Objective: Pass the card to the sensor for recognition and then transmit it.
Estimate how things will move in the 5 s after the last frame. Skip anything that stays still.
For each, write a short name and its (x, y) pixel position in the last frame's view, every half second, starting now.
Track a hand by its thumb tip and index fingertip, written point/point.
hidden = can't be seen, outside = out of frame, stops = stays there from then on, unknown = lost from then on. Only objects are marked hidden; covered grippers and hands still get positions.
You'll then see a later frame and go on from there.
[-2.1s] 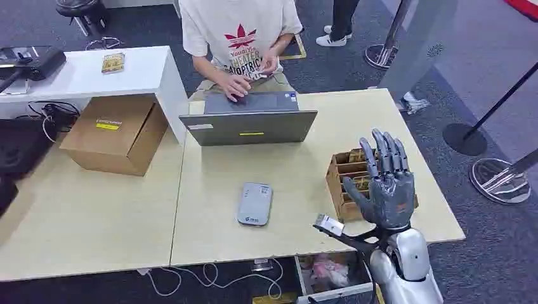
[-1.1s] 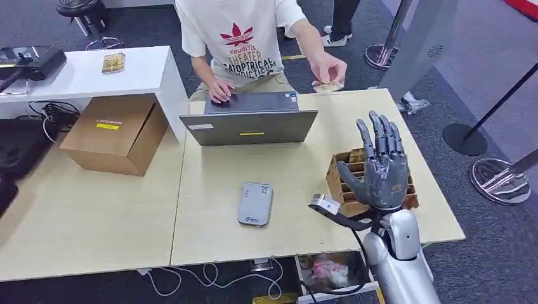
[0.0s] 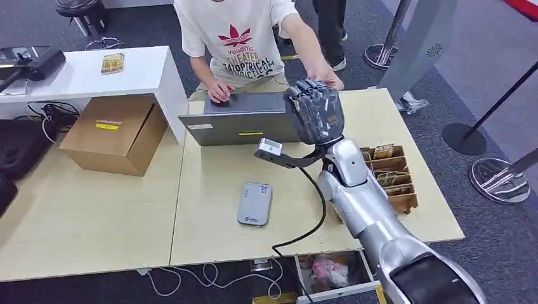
gold printed card: hidden hidden hidden (286, 99) (293, 99) (298, 99) (297, 105) (296, 115) (295, 125) (298, 148) (303, 163)
five-fingered robot hand: (289, 104)/(290, 90) (277, 102)/(273, 92) (284, 108)/(279, 82) (291, 114)/(284, 72) (294, 107)/(290, 81) (295, 103)/(293, 93) (294, 109)/(294, 99) (293, 119)/(297, 107) (292, 129)/(299, 114) (297, 152)/(304, 135) (303, 166)/(308, 149)
human hand on the left: (235, 88)/(229, 100) (235, 89)/(230, 100) (235, 89)/(230, 100) (235, 89)/(230, 100) (235, 89)/(230, 100) (236, 90)/(230, 100) (230, 91)/(224, 100) (219, 93)/(214, 101) (209, 96)/(203, 102) (204, 97)/(199, 102) (204, 97)/(199, 102)
human hand on the right: (321, 90)/(335, 90) (308, 87)/(324, 92) (298, 89)/(304, 92) (288, 91)/(284, 91) (291, 90)/(283, 92) (290, 91)/(295, 92) (283, 91)/(295, 91) (280, 90)/(289, 92) (276, 89)/(283, 94) stops

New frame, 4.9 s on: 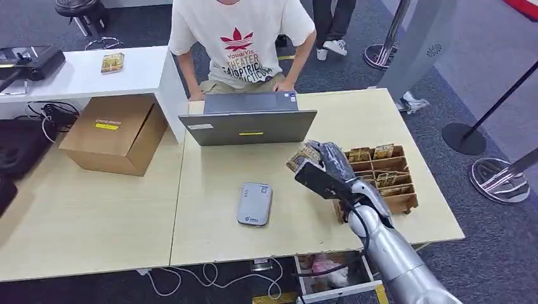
gold printed card: (303, 160) (303, 175) (272, 182) (262, 190) (256, 198) (255, 201) (256, 203) (258, 207) (258, 208) (254, 199) (249, 174)
five-fingered robot hand: (303, 163)/(308, 146) (304, 177)/(306, 161) (273, 183)/(272, 168) (264, 191)/(260, 177) (260, 200)/(254, 186) (258, 197)/(250, 182) (261, 199)/(256, 184) (262, 203)/(257, 187) (261, 204)/(256, 189) (259, 195)/(254, 180) (253, 172)/(249, 155)

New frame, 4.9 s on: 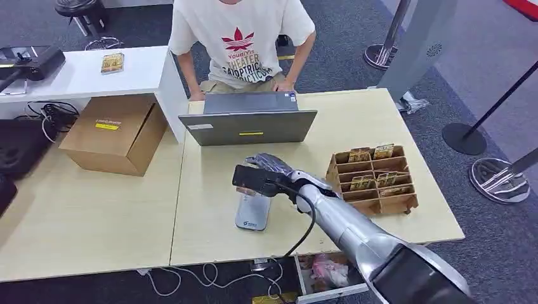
gold printed card: (249, 181) (249, 146) (268, 96) (288, 77) (300, 67) (304, 67) (301, 74) (298, 74) hidden (324, 105) (326, 105)
five-fingered robot hand: (253, 178)/(249, 161) (251, 148)/(250, 130) (267, 101)/(271, 82) (284, 81)/(289, 67) (295, 71)/(300, 59) (300, 72)/(303, 60) (298, 79)/(298, 67) (294, 98)/(296, 52) (297, 97)/(302, 42) (319, 108)/(322, 58) (344, 125)/(348, 78)
human hand on the left: (204, 97)/(199, 102) (204, 97)/(199, 102) (204, 97)/(199, 102) (204, 97)/(199, 102) (204, 97)/(199, 102) (204, 97)/(199, 102) (204, 97)/(199, 102) (220, 87)/(216, 94) (249, 84)/(245, 91) (260, 87)/(258, 98) (259, 88)/(258, 100)
human hand on the right: (274, 89)/(280, 94) (274, 89)/(280, 94) (274, 89)/(280, 94) (289, 67)/(296, 75) (294, 65)/(301, 76) (292, 76)/(298, 85) (290, 82)/(298, 87) (300, 70)/(303, 79) (309, 75)/(316, 81) (316, 98)/(323, 102) (318, 104)/(330, 106)

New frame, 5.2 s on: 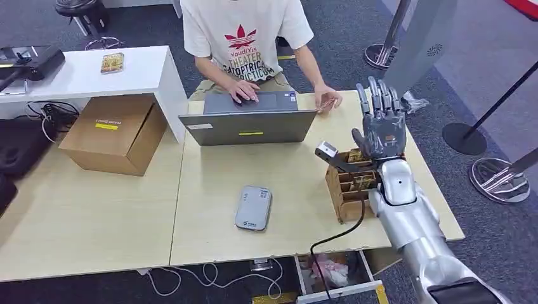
five-fingered robot hand: (355, 132)/(359, 85) (363, 141)/(367, 96) (381, 147)/(387, 100) (381, 164)/(386, 115) (375, 175)/(380, 124) (370, 182)/(372, 132) (365, 186)/(364, 137) (360, 186)/(357, 140) (362, 184)/(360, 148) (367, 181)/(366, 159) (367, 183)/(365, 159)
human hand on the left: (258, 87)/(256, 100) (260, 87)/(257, 98) (246, 85)/(242, 94) (245, 87)/(240, 96) stops

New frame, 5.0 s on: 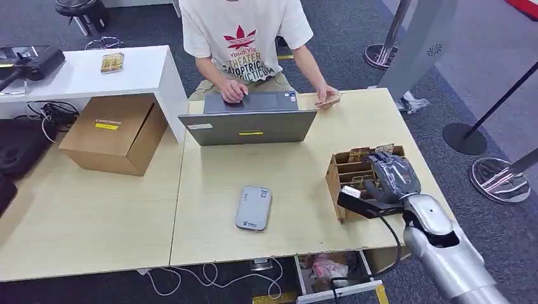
five-fingered robot hand: (367, 183)/(365, 159) (371, 184)/(368, 173) (373, 184)/(370, 174) (372, 186)/(370, 166) (369, 189)/(369, 155) (366, 191)/(368, 144) (367, 190)/(366, 147) (368, 189)/(364, 151) (368, 189)/(364, 152) (369, 191)/(367, 151) (369, 192)/(369, 149)

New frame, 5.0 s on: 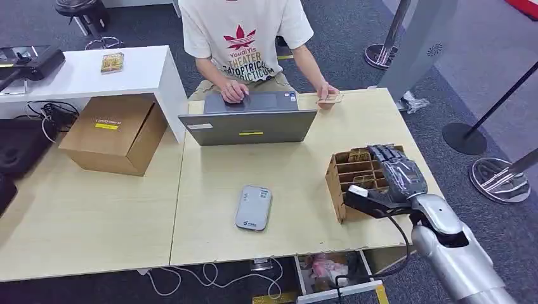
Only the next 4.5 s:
gold printed card: (364, 183) (364, 183) (364, 183) (364, 184) (365, 184) (367, 184) (370, 181) (376, 172) (379, 156) (382, 140)
five-fingered robot hand: (369, 192)/(369, 149) (368, 194)/(367, 149) (369, 192)/(367, 154) (371, 189)/(369, 161) (372, 185)/(370, 169) (374, 184)/(371, 174) (376, 181)/(374, 172) (381, 171)/(378, 163) (387, 151)/(382, 143) (393, 132)/(388, 124)

